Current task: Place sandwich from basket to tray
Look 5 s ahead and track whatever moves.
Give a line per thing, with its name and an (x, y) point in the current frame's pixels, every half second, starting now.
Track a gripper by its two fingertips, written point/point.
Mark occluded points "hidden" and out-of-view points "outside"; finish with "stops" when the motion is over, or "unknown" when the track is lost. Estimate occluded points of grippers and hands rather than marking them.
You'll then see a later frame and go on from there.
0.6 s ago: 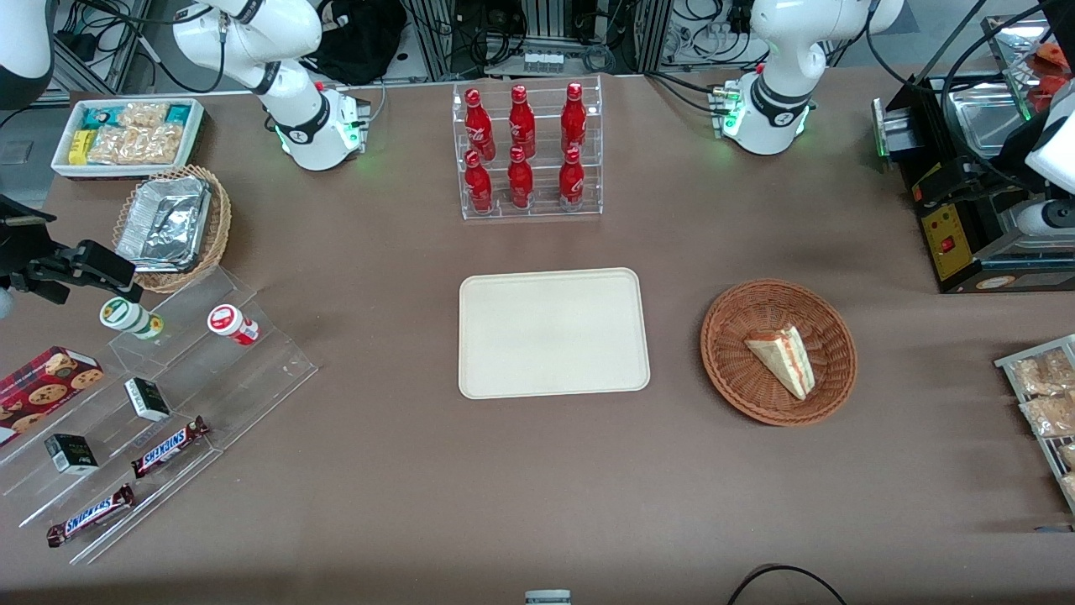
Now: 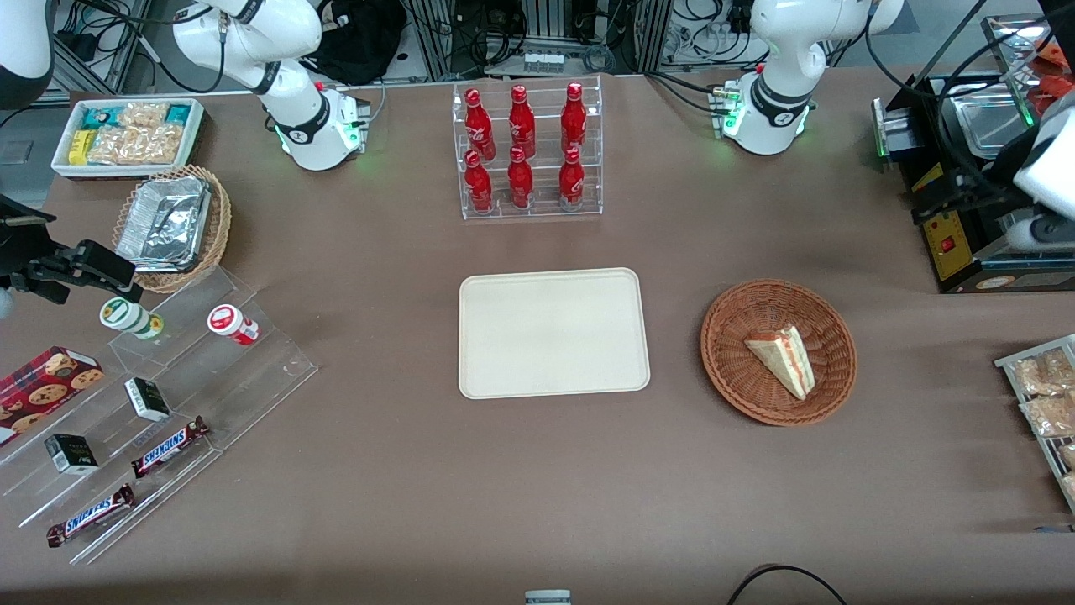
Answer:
triangular sandwich: (783, 360) (783, 360) (783, 360) (783, 360) (783, 360) (783, 360) (769, 356) (721, 343) (642, 338) (579, 340) (557, 341)
gripper: (917, 217)/(987, 212) (869, 297)/(931, 291) (811, 334)/(860, 319) (783, 344)/(825, 324) (769, 348)/(810, 330) (767, 355)/(792, 343) (778, 342)/(787, 338) (707, 321)/(716, 319) (631, 307)/(639, 306) (565, 317)/(573, 318) (553, 324)/(561, 324)

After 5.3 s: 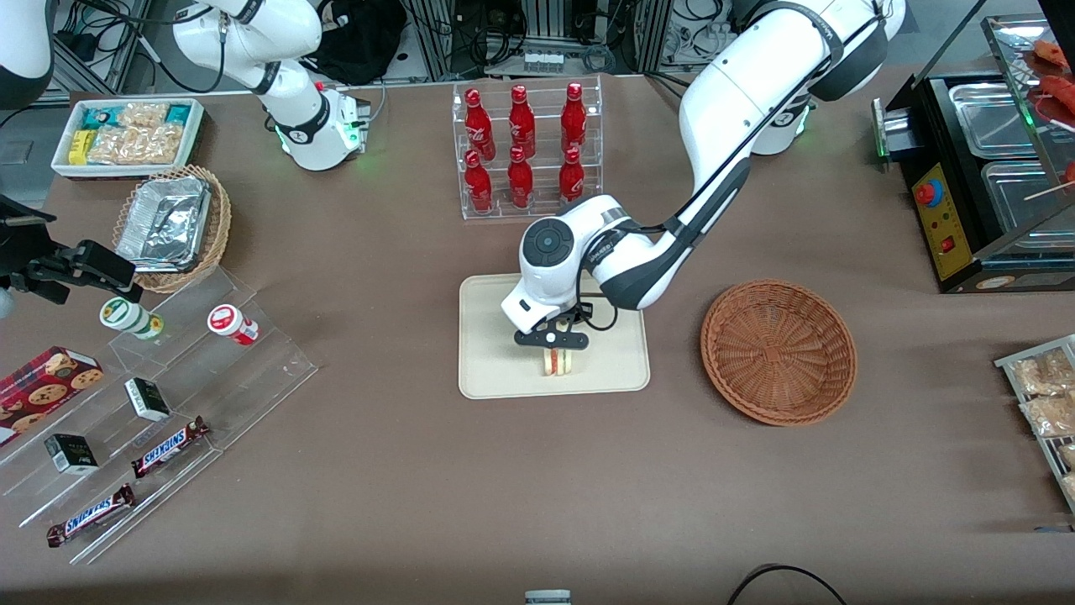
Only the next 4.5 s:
gripper: (554, 325)/(562, 325) (553, 324)/(562, 324) (543, 321)/(566, 321) (529, 326)/(576, 324) (567, 335)/(619, 319) (691, 295)/(747, 267) (849, 244)/(917, 224) (892, 234)/(963, 228) stops

